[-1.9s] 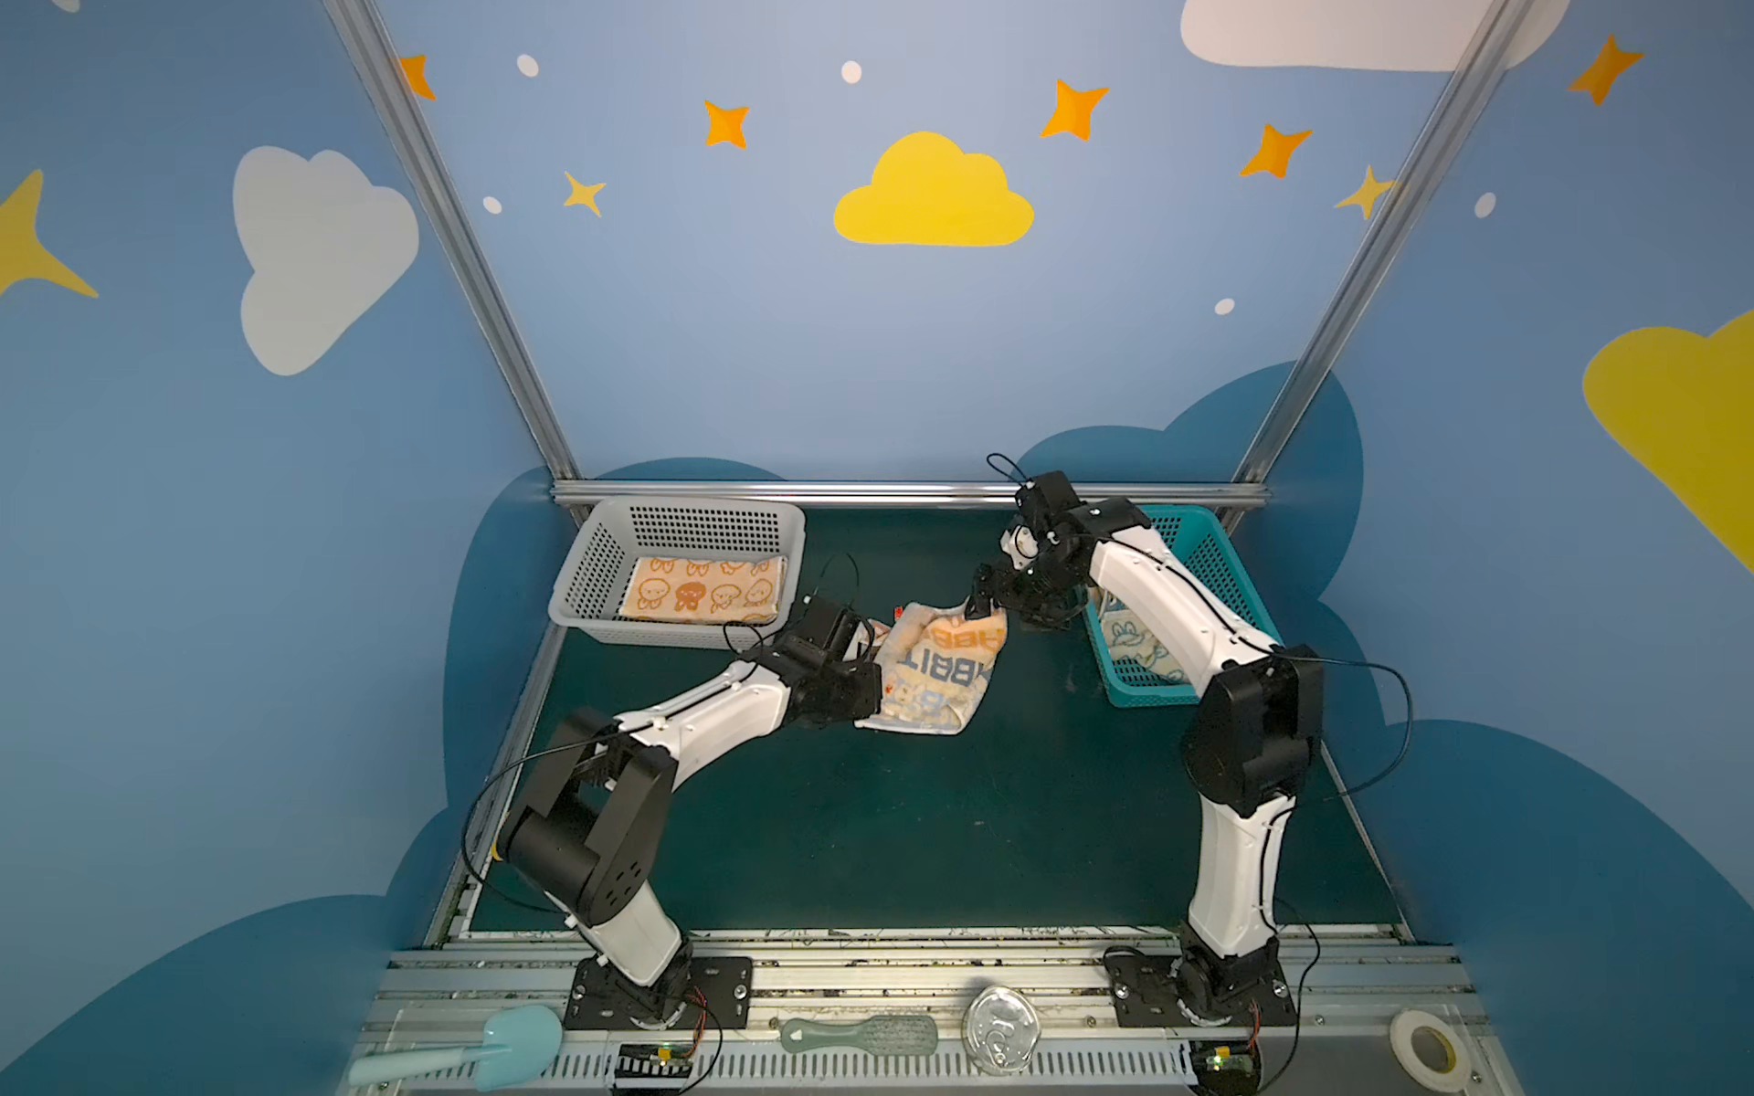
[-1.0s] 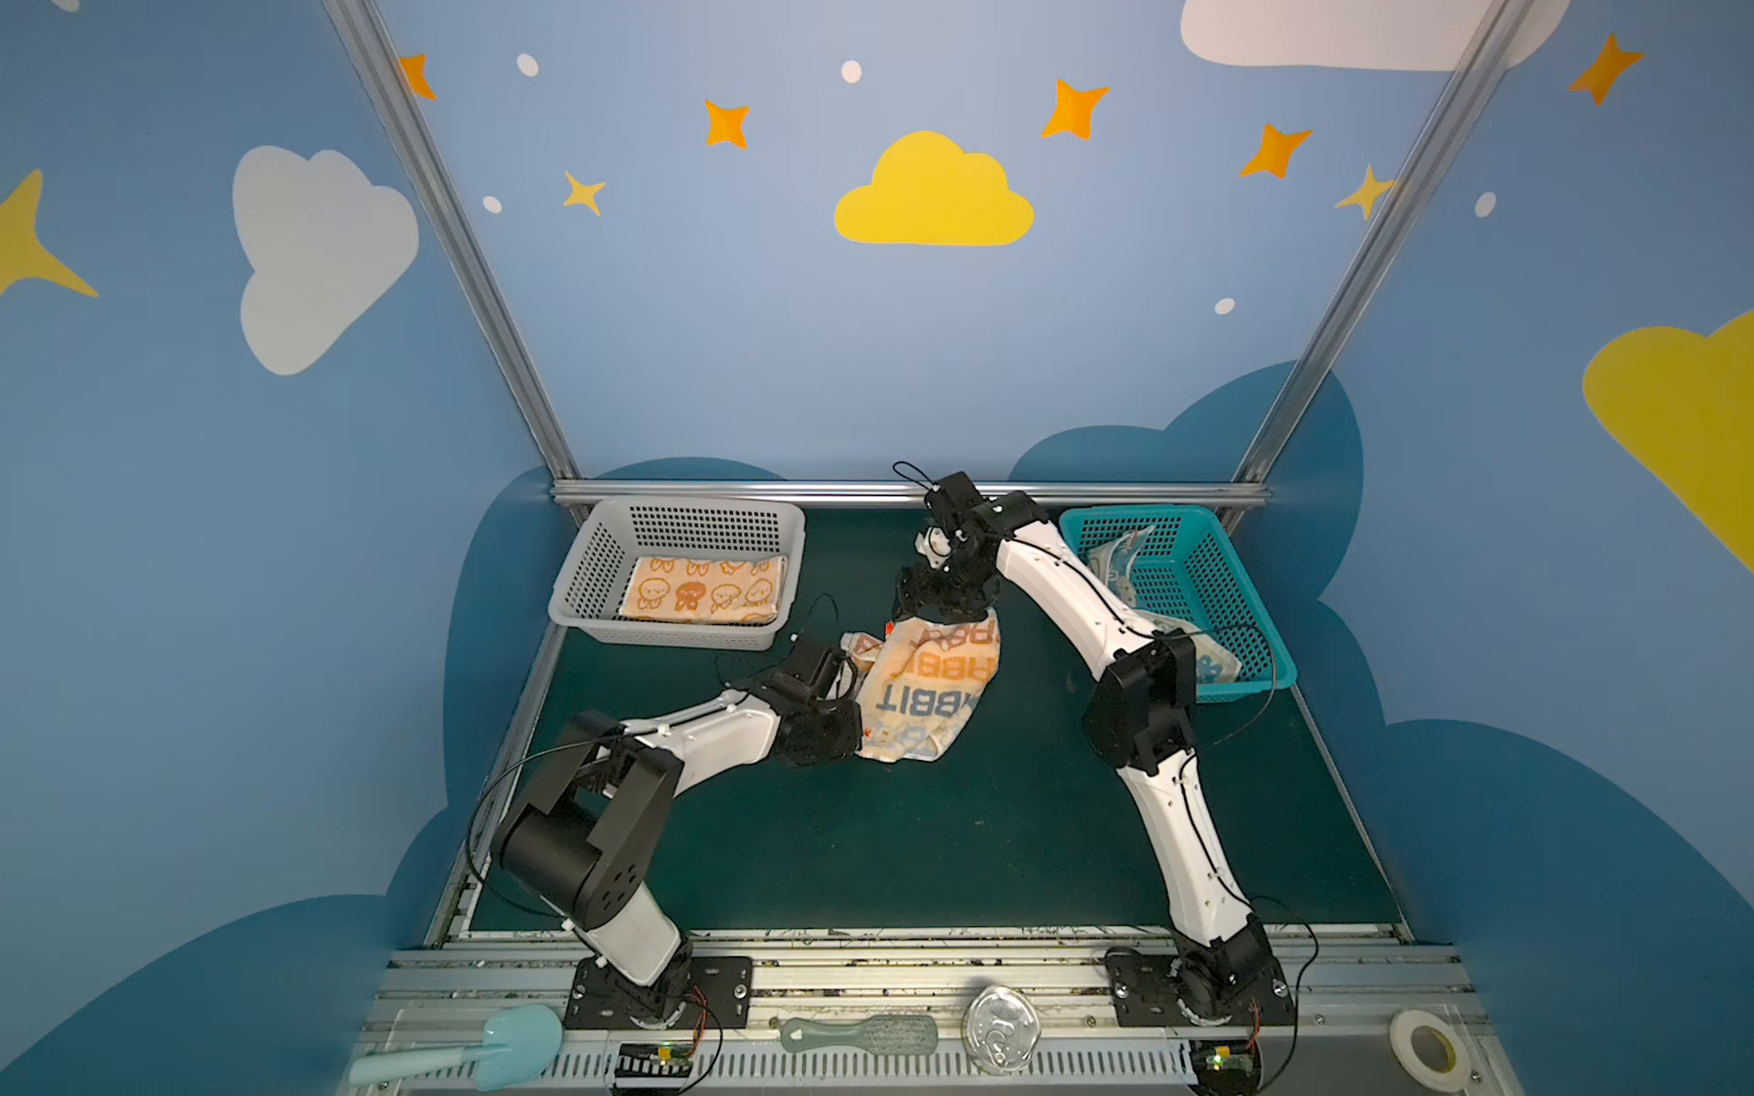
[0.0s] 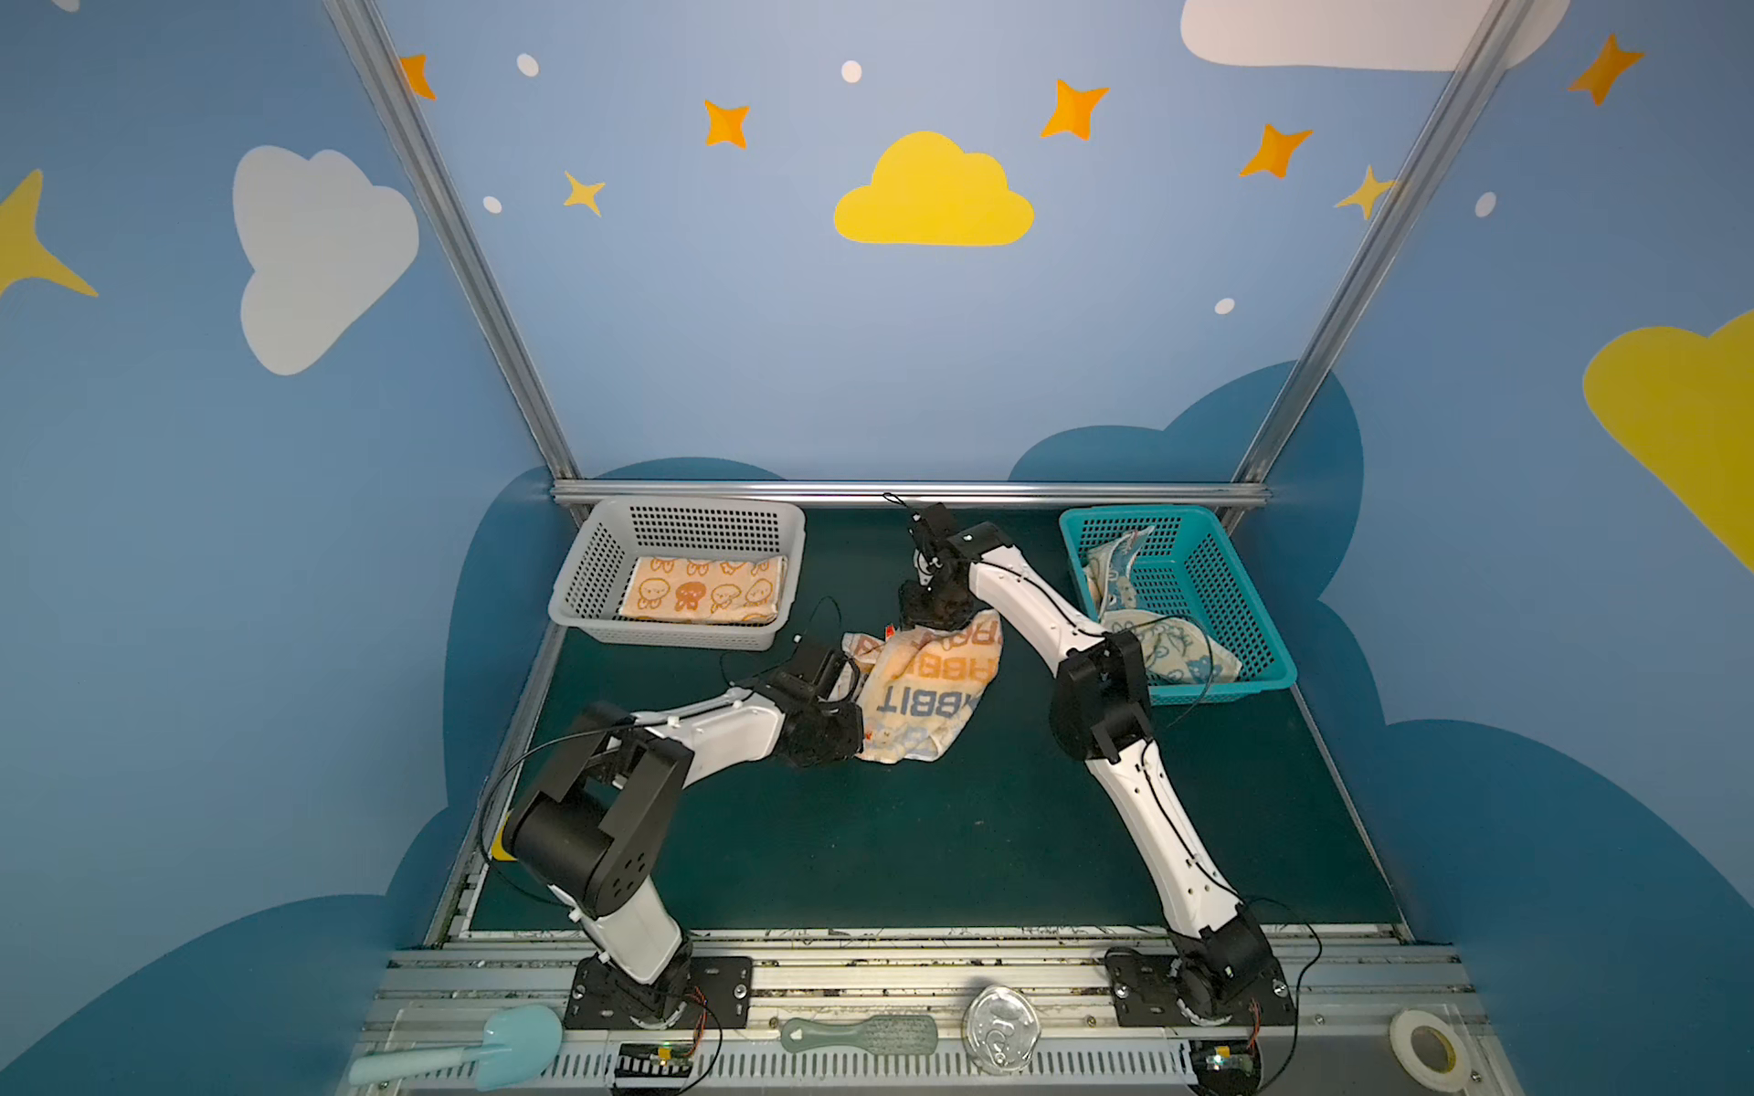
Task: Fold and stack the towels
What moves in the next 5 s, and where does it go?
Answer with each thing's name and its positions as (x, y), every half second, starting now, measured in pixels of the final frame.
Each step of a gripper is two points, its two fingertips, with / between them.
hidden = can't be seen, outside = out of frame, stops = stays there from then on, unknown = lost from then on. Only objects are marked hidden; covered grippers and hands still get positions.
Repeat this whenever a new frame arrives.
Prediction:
robot's right gripper: (901, 625)/(934, 626) (912, 627)/(928, 626) (889, 622)/(912, 623) (885, 600)/(913, 602) (879, 630)/(904, 628) (906, 643)/(926, 640) (956, 623)/(970, 622) (946, 629)/(975, 630) (946, 641)/(964, 642) (962, 641)/(963, 641) (949, 635)/(967, 637)

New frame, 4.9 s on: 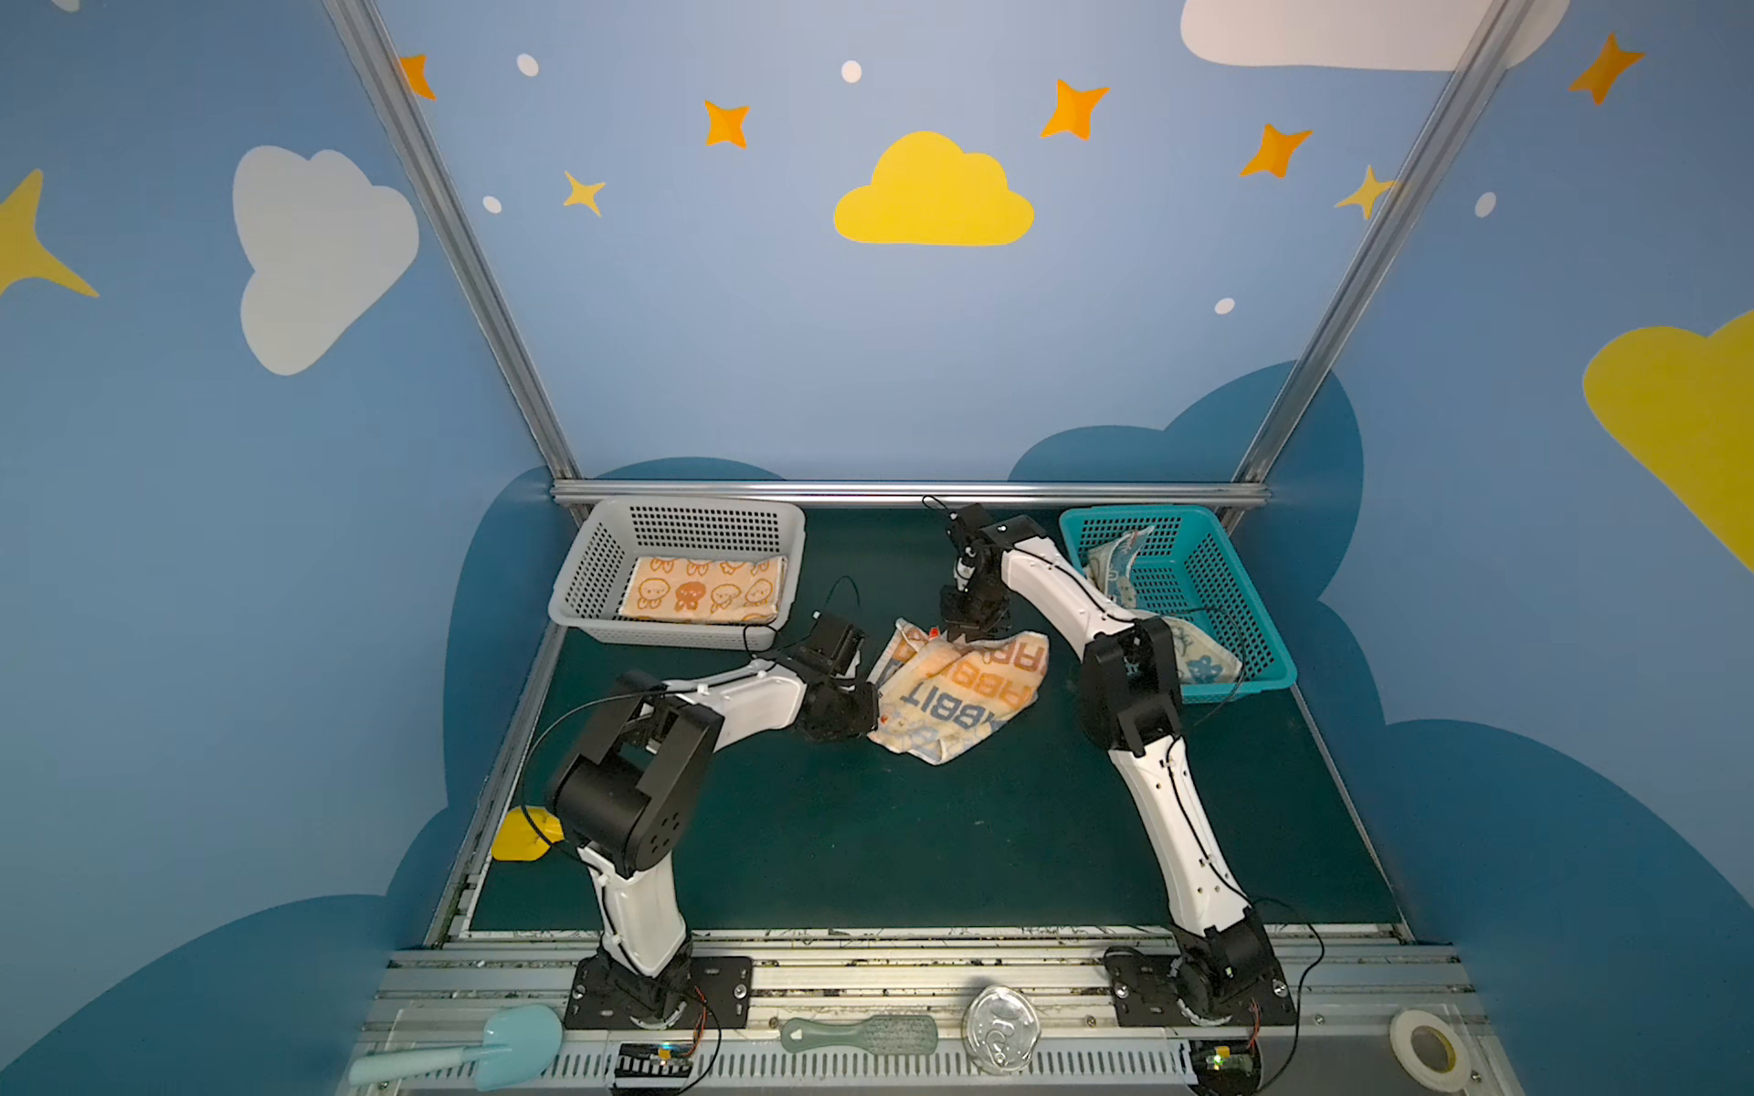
RABBIT print towel: (954, 688) (954, 688) (954, 688) (954, 688) (954, 688) (954, 688) (954, 688) (947, 661) (913, 541) (945, 569) (951, 644)
robot's left gripper: (869, 725)/(869, 725) (869, 725)/(869, 725) (869, 725)/(869, 725) (869, 725)/(870, 725) (870, 725)/(871, 725) (871, 725)/(871, 725) (871, 725)/(871, 725) (872, 649)/(873, 649) (815, 420)/(815, 420) (806, 454)/(806, 454) (839, 441)/(840, 441)
robot's right gripper: (951, 637)/(966, 638) (943, 632)/(963, 632) (949, 633)/(953, 632) (952, 631)/(967, 630) (952, 629)/(980, 628) (947, 632)/(966, 632) (952, 633)/(952, 633) (966, 583)/(967, 583) (1030, 443)/(1030, 443) (1117, 467)/(1117, 467) (1090, 456)/(1091, 456)

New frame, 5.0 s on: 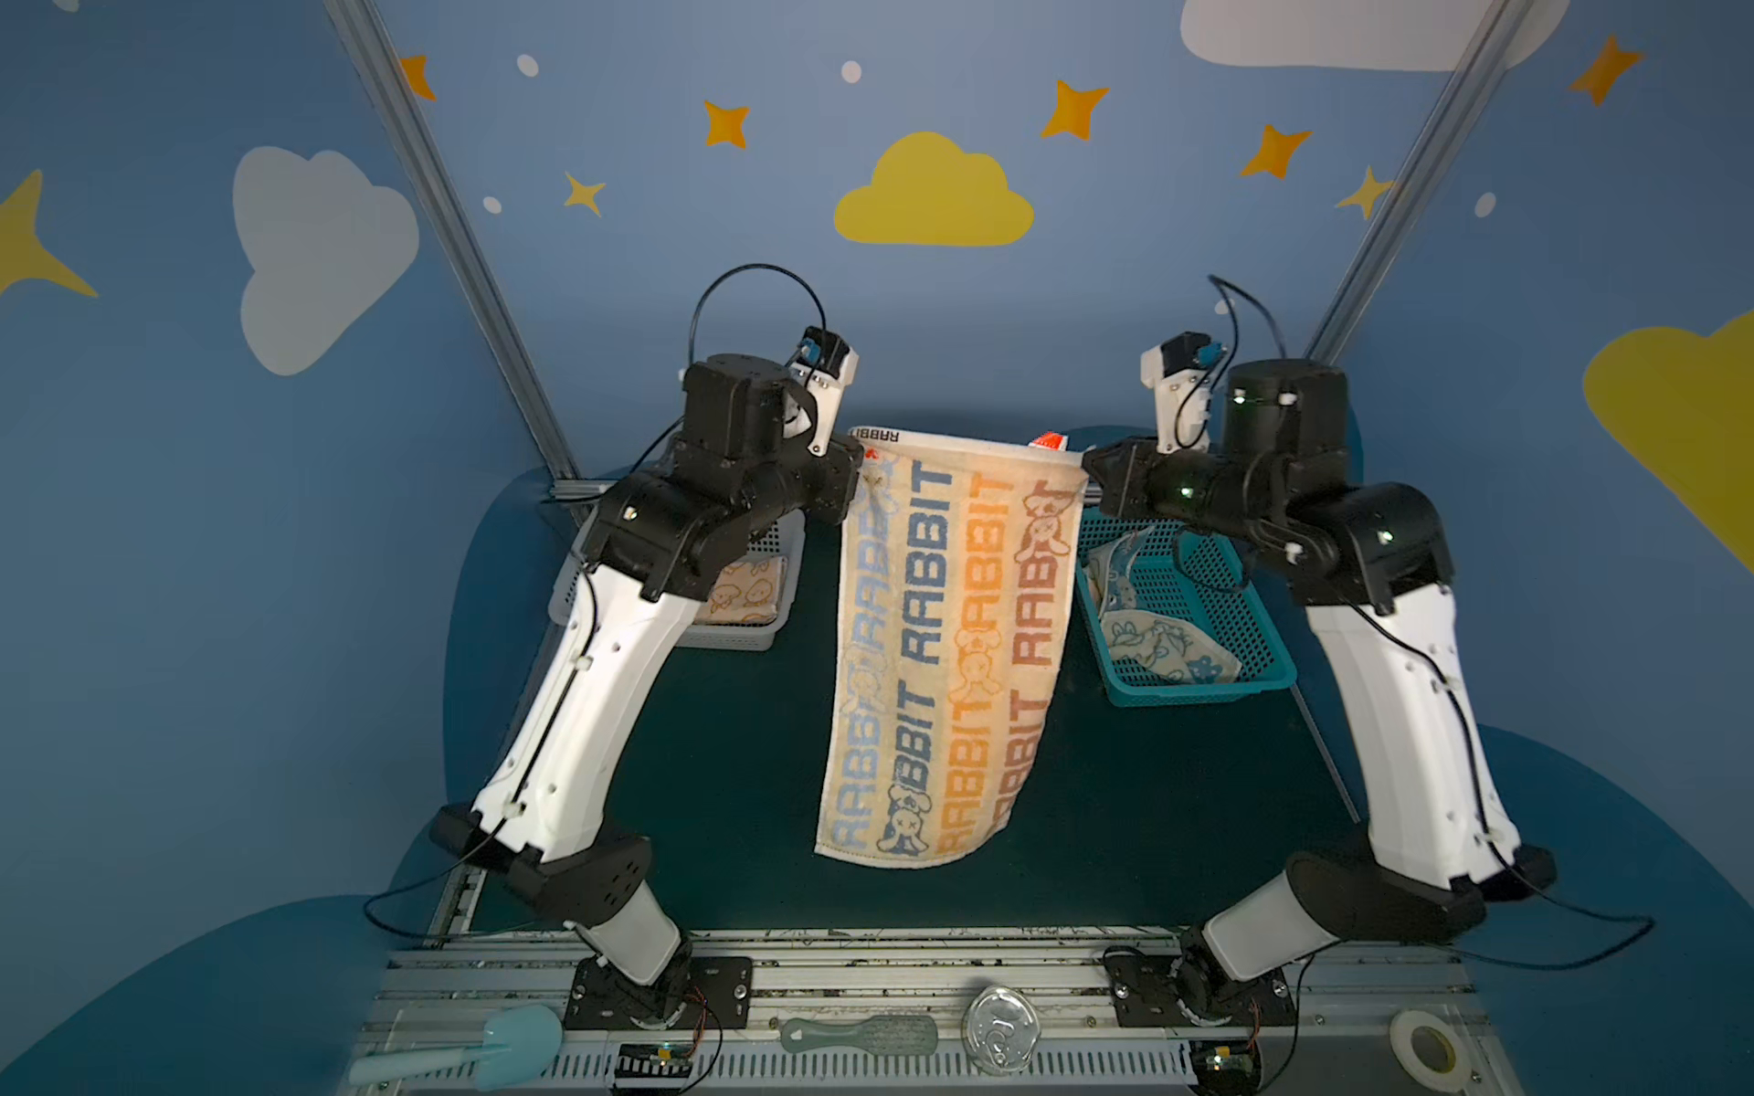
RABBIT print towel: (951, 644) (935, 652) (926, 682) (922, 701) (921, 706) (923, 703) (931, 693) (935, 693) (935, 702) (928, 706) (918, 704)
robot's left gripper: (839, 441)/(840, 441) (859, 519)/(859, 519) (850, 605)/(850, 605) (842, 652)/(842, 652) (839, 669)/(840, 670) (838, 709)/(838, 709) (853, 699)/(853, 699) (852, 657)/(852, 657) (852, 699)/(852, 699) (844, 704)/(845, 704) (838, 634)/(838, 634)
robot's right gripper: (1090, 456)/(1091, 456) (1031, 528)/(1031, 528) (1017, 622)/(1017, 622) (1015, 672)/(1016, 672) (1004, 720)/(1005, 720) (1001, 734)/(1002, 735) (1015, 682)/(1016, 682) (1027, 647)/(1028, 647) (1022, 733)/(1023, 733) (1014, 737)/(1014, 737) (1008, 674)/(1009, 674)

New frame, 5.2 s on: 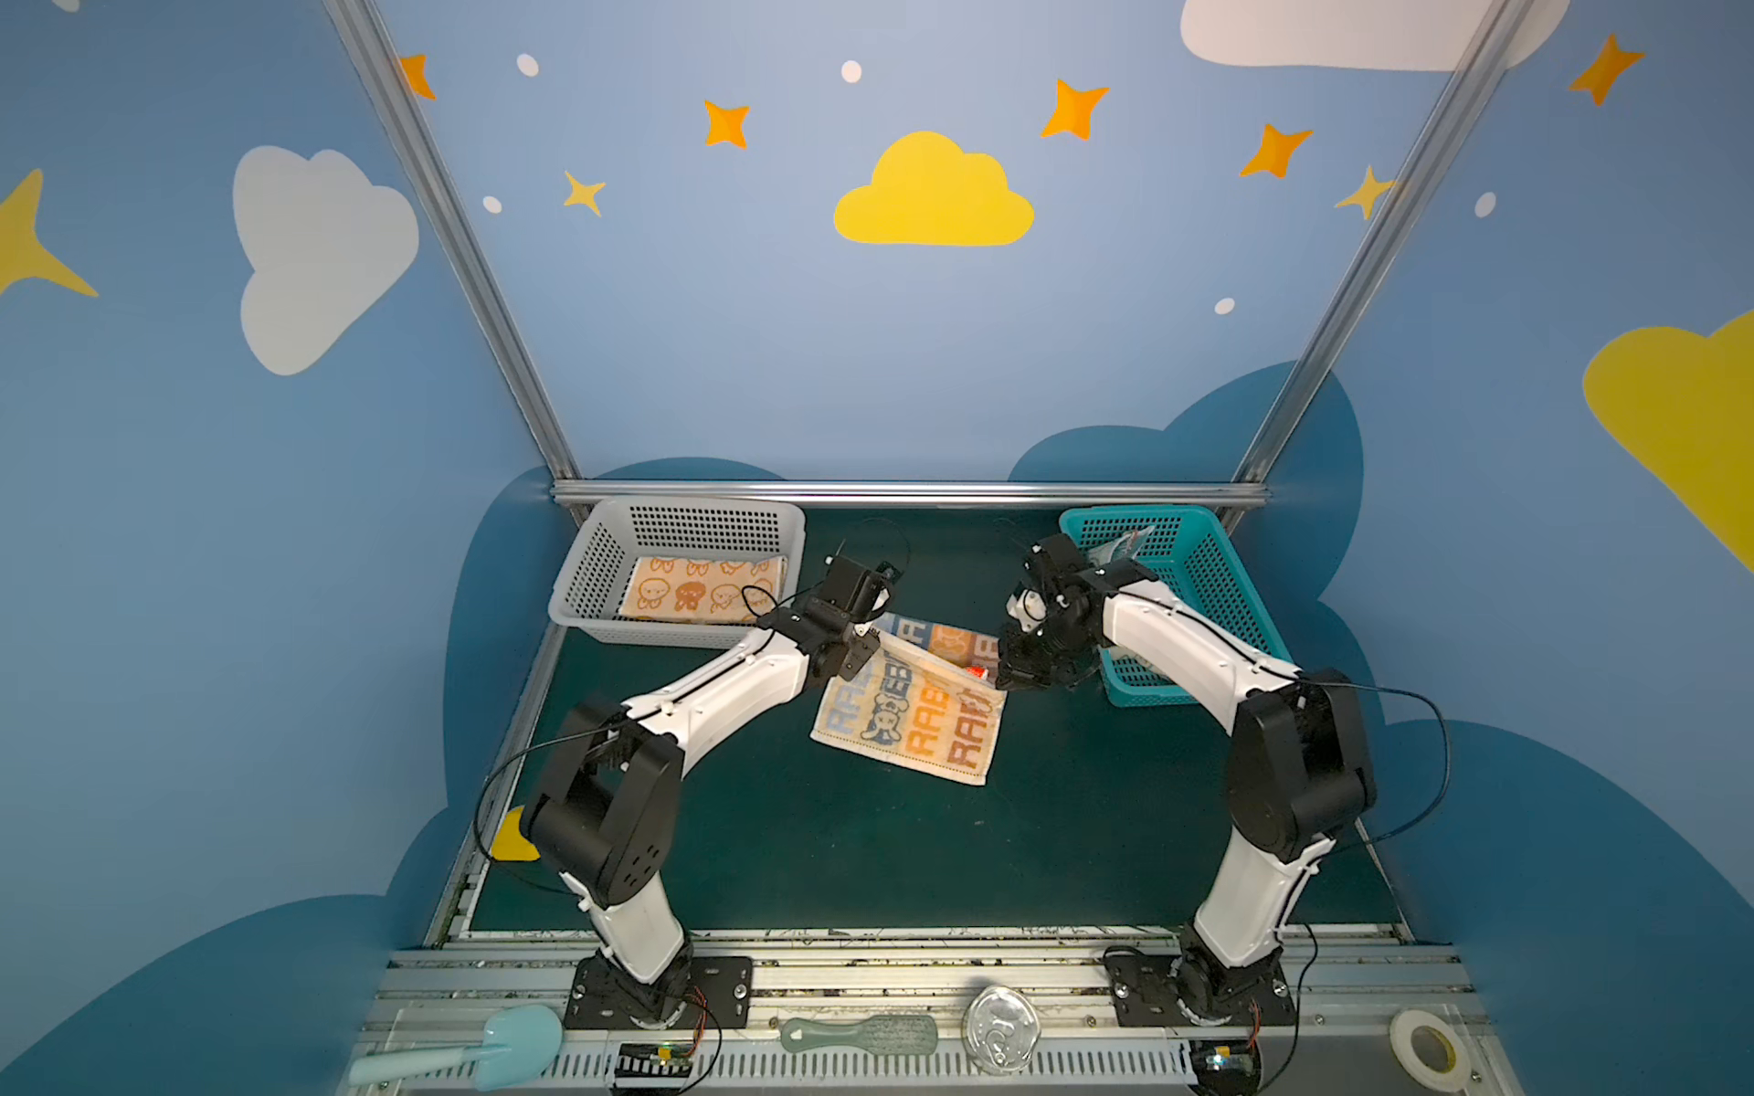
robot's left gripper: (837, 625)/(837, 625) (826, 654)/(826, 654) (813, 672)/(834, 686) (788, 617)/(853, 640) (836, 642)/(898, 646) (857, 710)/(915, 706) (848, 656)/(908, 644) (859, 645)/(913, 629) (845, 647)/(898, 635) (835, 613)/(893, 622) (811, 626)/(871, 637)
robot's right gripper: (1003, 686)/(1003, 686) (992, 703)/(992, 703) (977, 751)/(986, 753) (963, 718)/(1009, 728) (939, 706)/(982, 728) (949, 697)/(993, 716) (961, 651)/(1006, 669) (939, 613)/(977, 638) (940, 620)/(978, 644) (974, 606)/(1016, 619) (982, 635)/(1009, 638)

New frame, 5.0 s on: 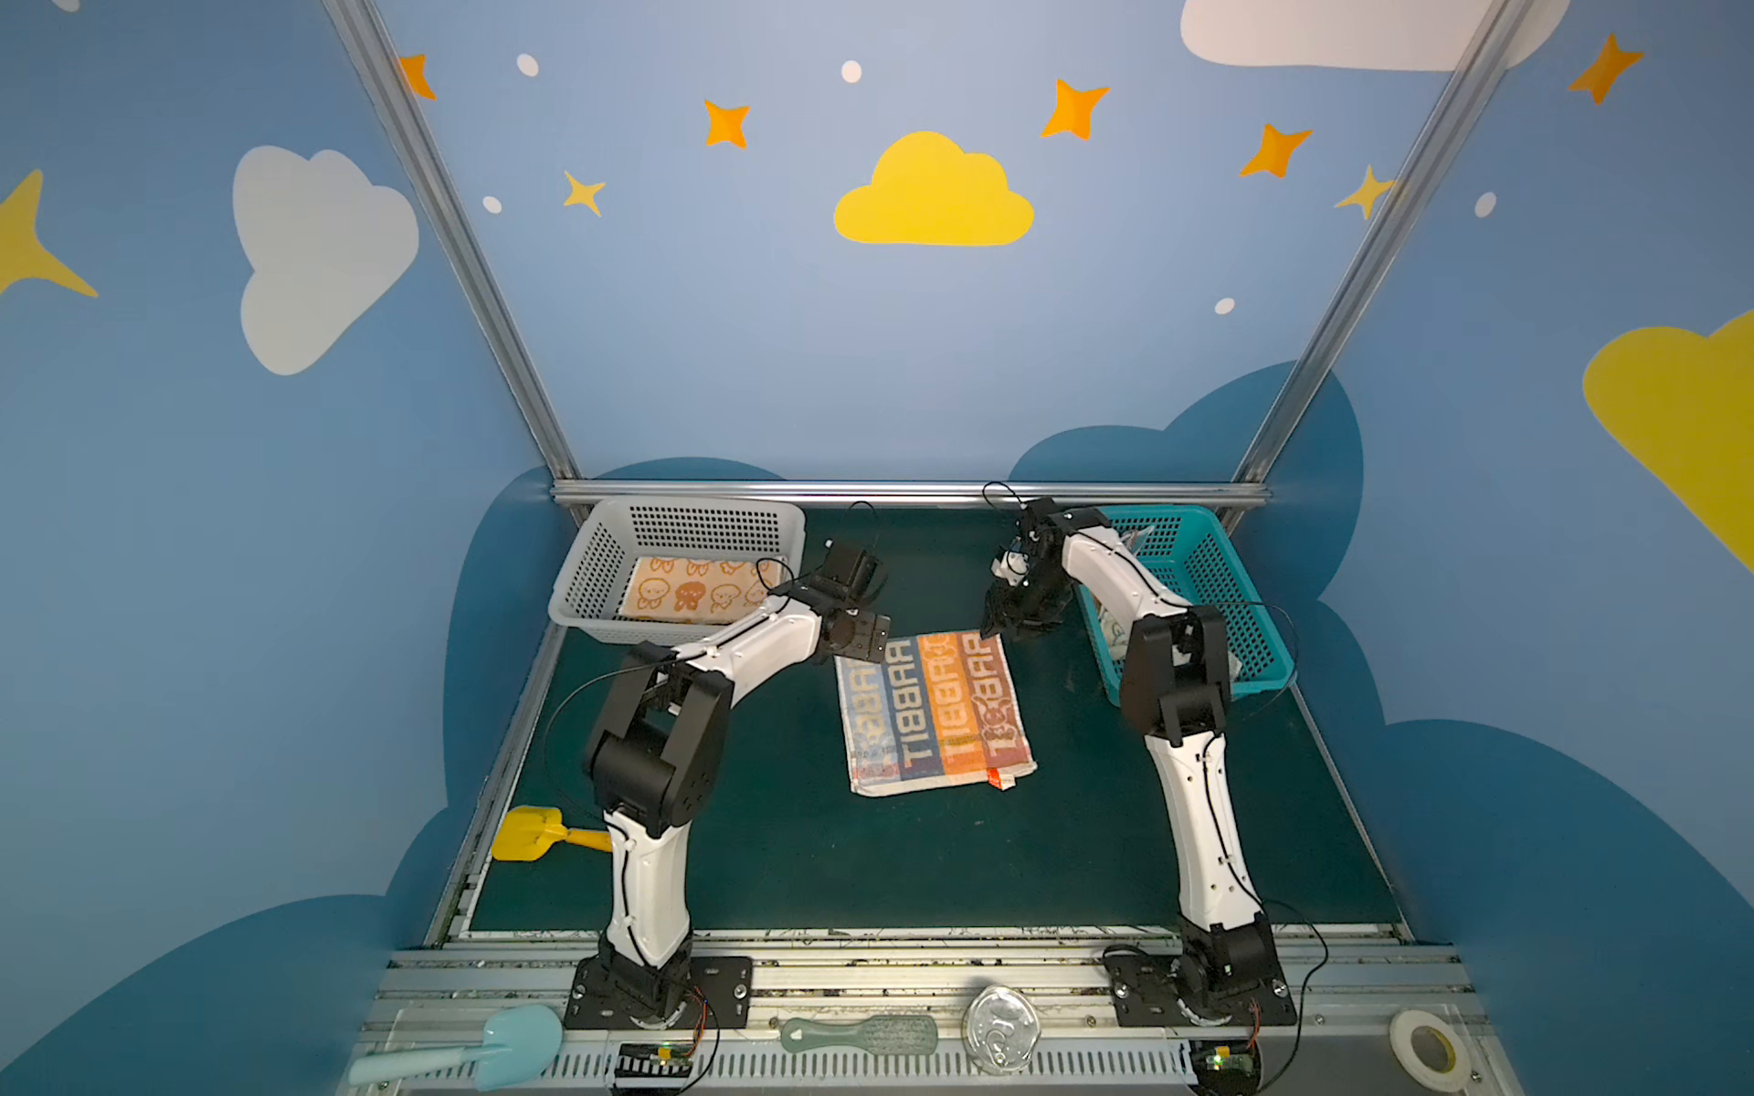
robot's left gripper: (811, 626)/(871, 637) (809, 637)/(869, 642) (821, 646)/(872, 646) (833, 640)/(863, 641) (844, 646)/(848, 646) (846, 637)/(846, 637) (844, 619)/(844, 619) (847, 700)/(847, 700) (846, 704)/(846, 704) (851, 664)/(851, 664) (847, 682)/(847, 682)
robot's right gripper: (982, 635)/(1009, 638) (980, 638)/(991, 638) (985, 639)/(987, 639) (987, 639)/(988, 639) (990, 638)/(991, 638) (995, 635)/(995, 635) (1008, 632)/(1008, 632) (1016, 709)/(1016, 709) (1009, 734)/(1009, 735) (1009, 697)/(1009, 697) (1012, 719)/(1012, 720)

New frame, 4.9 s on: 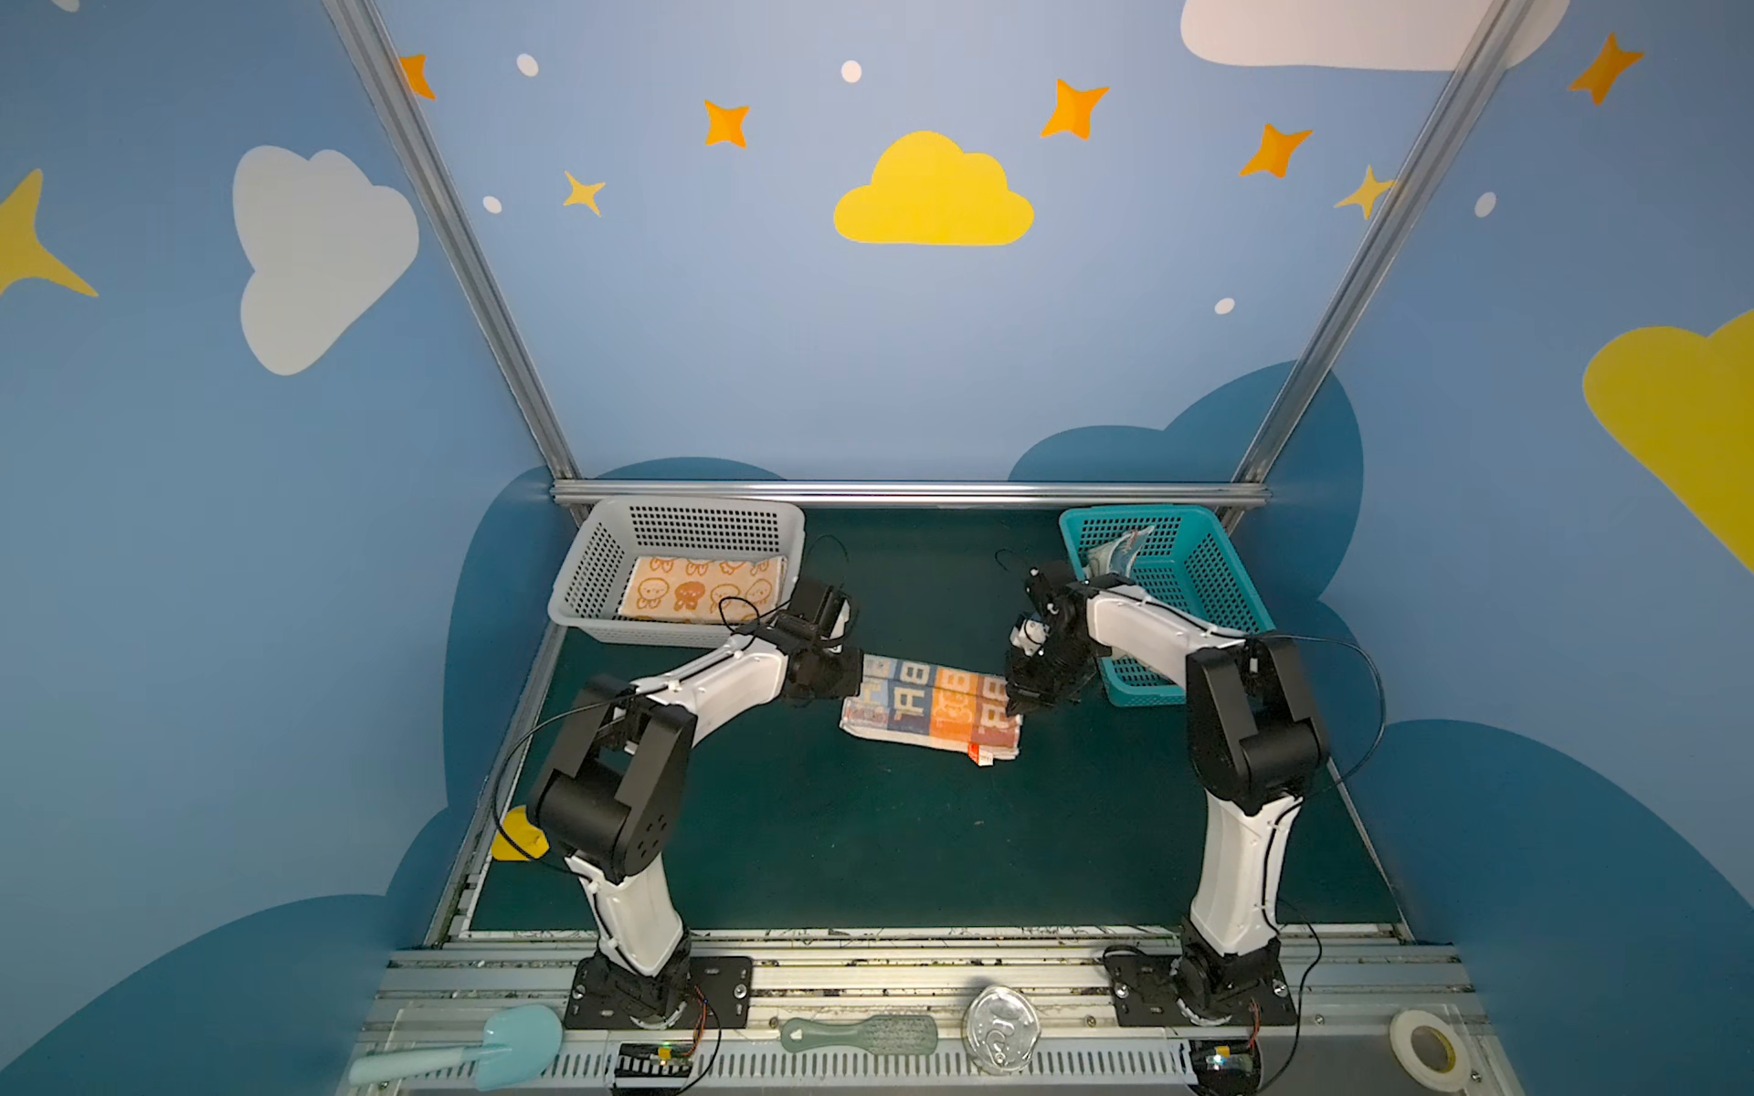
RABBIT print towel: (932, 707) (929, 713) (931, 715) (932, 715) (936, 713) (937, 712) (937, 712) (944, 712) (932, 688) (855, 617) (806, 573)
robot's left gripper: (847, 677)/(848, 677) (846, 682)/(852, 683) (841, 652)/(899, 650) (860, 716)/(914, 705) (859, 719)/(913, 708) (839, 673)/(893, 662) (851, 707)/(902, 699) (875, 715)/(889, 714) (879, 675)/(880, 676) (816, 586)/(817, 586) (729, 526)/(730, 526)
robot's right gripper: (1012, 712)/(1012, 713) (1000, 726)/(1017, 729) (992, 697)/(1032, 706) (967, 733)/(1007, 751) (966, 729)/(1011, 749) (993, 707)/(1043, 727) (984, 717)/(1034, 737) (967, 713)/(1015, 735) (956, 709)/(1003, 730) (923, 624)/(970, 639) (880, 598)/(926, 608)

